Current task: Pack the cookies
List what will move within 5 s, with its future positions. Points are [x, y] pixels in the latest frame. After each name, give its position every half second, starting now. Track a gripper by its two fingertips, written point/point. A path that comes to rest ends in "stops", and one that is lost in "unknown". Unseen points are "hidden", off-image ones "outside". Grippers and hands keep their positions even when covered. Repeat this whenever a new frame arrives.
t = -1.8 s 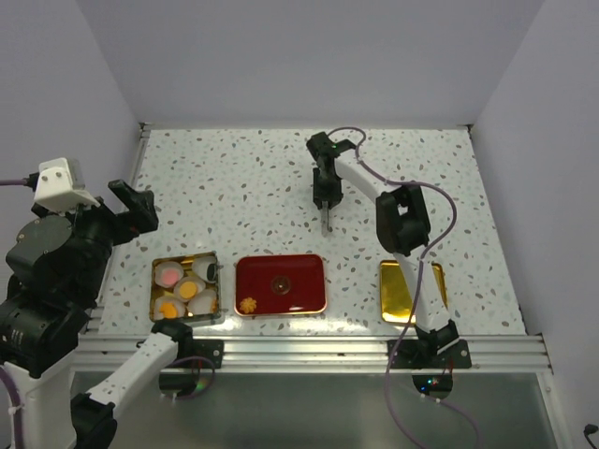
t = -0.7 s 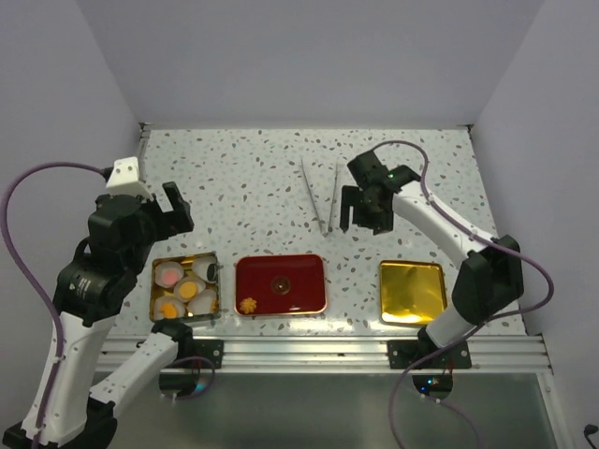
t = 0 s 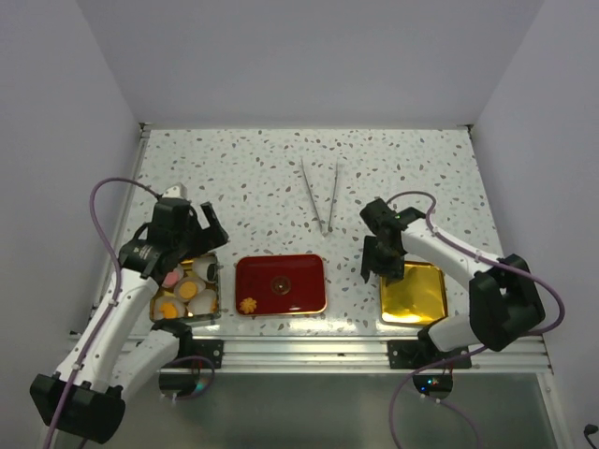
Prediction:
square tin with cookies in paper cups: [185, 288] [185, 288] [185, 288] [185, 288] [190, 279] [209, 248] stops
green Christmas lid with gold inside: [413, 293] [413, 293] [412, 293] [411, 293] [410, 293] [408, 294] [401, 288] [358, 237] [302, 183] [271, 144] [261, 136]
robot's left gripper: [195, 249]/[226, 236] [193, 254]/[221, 238] [197, 256]/[224, 241] [206, 263]/[232, 248] [214, 248]/[240, 234] [250, 207]/[275, 194] [273, 177]/[297, 163] [227, 155]/[251, 138] [224, 161]/[239, 150] [234, 160]/[234, 153] [248, 156]/[236, 151]
robot's right gripper: [367, 281]/[385, 284] [368, 290]/[381, 292] [367, 291]/[379, 293] [368, 292]/[378, 293] [369, 292]/[377, 293] [372, 293]/[374, 293] [372, 288]/[372, 288] [344, 231]/[344, 231] [289, 170]/[289, 170] [290, 133]/[290, 133] [289, 130]/[289, 130]

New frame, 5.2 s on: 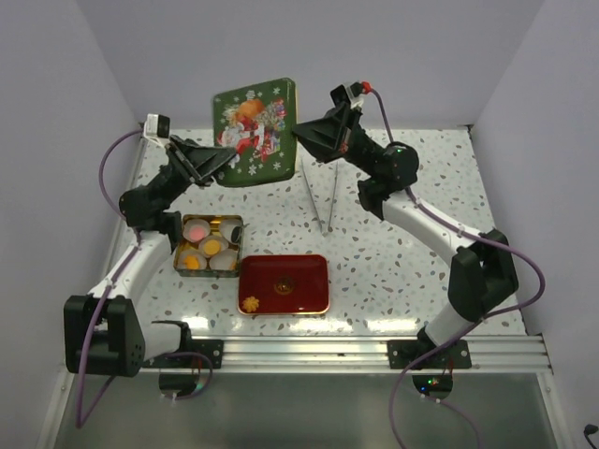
square tin with cookies in paper cups: [210, 246] [210, 246] [210, 246] [210, 246] [210, 246] [210, 246] [210, 246] [222, 242] [244, 235] [265, 228] [265, 228]
green Christmas lid with gold inside: [255, 133] [257, 151] [259, 171] [259, 192] [272, 199] [286, 213] [293, 223] [295, 225] [291, 217] [283, 209] [270, 216]
red tray with gold rim: [284, 284] [284, 284] [284, 284] [284, 284] [284, 284] [284, 284] [284, 284] [293, 286] [309, 289] [320, 291] [320, 291]
orange flower-shaped cookie: [250, 304] [250, 304] [250, 304] [250, 304] [250, 304] [250, 304] [250, 304] [258, 300] [271, 295] [282, 291] [282, 291]
robot's left gripper: [242, 151]/[237, 149] [239, 150]/[237, 150] [241, 184]/[240, 183] [242, 197]/[242, 190] [212, 210]/[232, 194] [167, 247]/[196, 228] [156, 266]/[183, 246] [183, 263]/[203, 241] [231, 250]/[253, 231] [199, 221]/[221, 199] [201, 242]/[223, 222]
robot's right gripper: [290, 130]/[290, 130] [298, 145]/[283, 160] [286, 177]/[288, 184] [279, 190]/[280, 192] [287, 193]/[288, 194] [299, 205]/[301, 207] [307, 218]/[308, 220] [307, 215]/[309, 217] [312, 209]/[313, 210] [294, 199]/[295, 201] [280, 204]/[281, 206]

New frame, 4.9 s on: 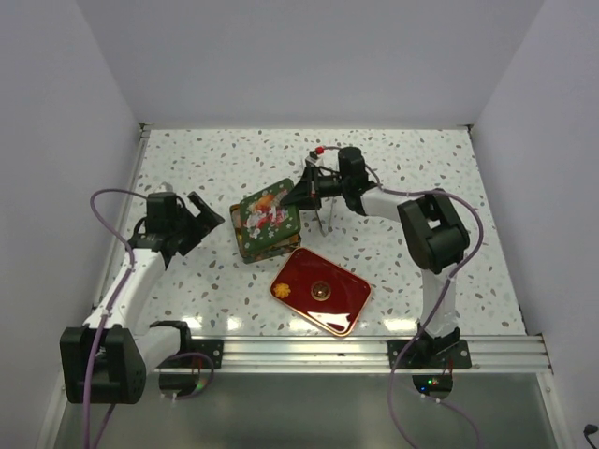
green Christmas lid with gold inside: [270, 215] [270, 218] [269, 222] [273, 224] [271, 226] [266, 224] [265, 223] [265, 224] [266, 226] [265, 228] [259, 226]
robot's left gripper: [200, 240]/[222, 220] [207, 246]/[228, 226] [208, 248]/[229, 228] [209, 247]/[229, 226] [209, 248]/[229, 228] [210, 248]/[230, 227] [212, 246]/[232, 227] [213, 248]/[233, 229] stops
robot's right gripper: [281, 204]/[282, 206] [279, 208]/[279, 211] [285, 209]/[288, 217] [296, 211]/[302, 218] [294, 219]/[300, 225] [287, 212]/[292, 217] [283, 211]/[288, 217] [282, 210]/[291, 218] [294, 215]/[303, 220] [290, 218]/[294, 221] [285, 216]/[288, 218]

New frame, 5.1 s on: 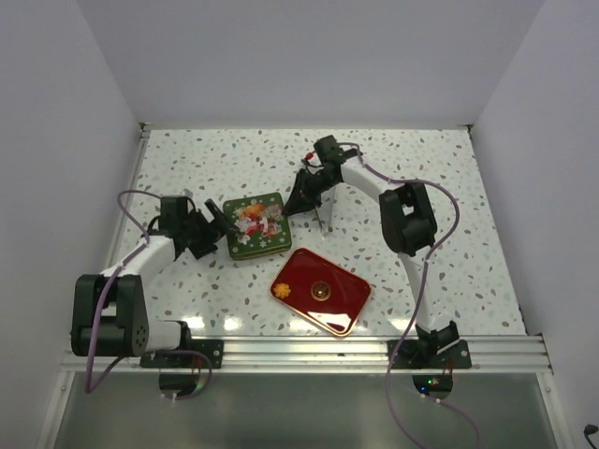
square tin with cookies in paper cups: [257, 227] [253, 223] [251, 214] [251, 214] [250, 214] [247, 211] [245, 205] [244, 200] stops
green Christmas lid with gold inside: [257, 224] [253, 219] [251, 211] [251, 210] [250, 210] [247, 207] [245, 201] [244, 197] stops
robot's left gripper: [216, 247]/[237, 229] [218, 227]/[239, 209] [217, 211]/[237, 194] [215, 206]/[236, 188] [214, 201]/[234, 184] [200, 187]/[222, 170] [210, 176]/[215, 172] [223, 185]/[223, 185] [212, 181]/[225, 172] [197, 156]/[219, 139] [184, 166]/[208, 149]
robot's right gripper: [284, 213]/[286, 215] [278, 205]/[281, 208] [274, 194]/[285, 203] [294, 197]/[298, 198] [263, 252]/[263, 252] [259, 239]/[259, 239] [264, 230]/[264, 230] [263, 227]/[263, 227] [265, 225]/[265, 225] [272, 228]/[272, 228] [287, 198]/[287, 198]

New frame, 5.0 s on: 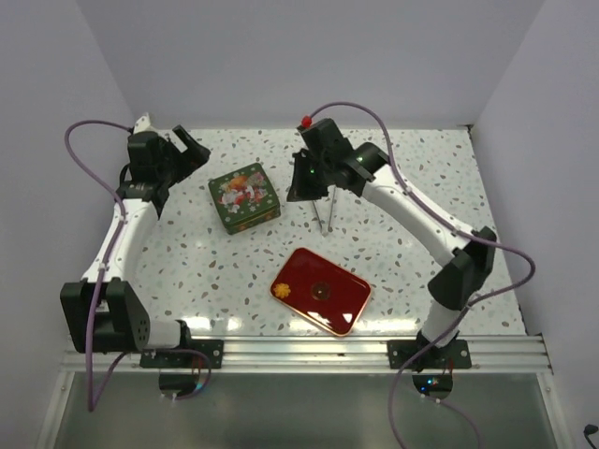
robot's left gripper: [184, 168]/[208, 152] [159, 211]/[186, 194] [143, 250]/[173, 235] [159, 236]/[190, 229] [172, 216]/[202, 213] [177, 212]/[208, 211] stops
robot's right gripper: [289, 199]/[289, 199] [315, 228]/[330, 225] [346, 237]/[366, 231] [354, 251]/[374, 246] [355, 254]/[377, 249] [361, 259]/[391, 254] [363, 231]/[397, 218] [383, 242]/[415, 237] [389, 226]/[420, 225] [383, 215]/[412, 212] [383, 214]/[412, 210]

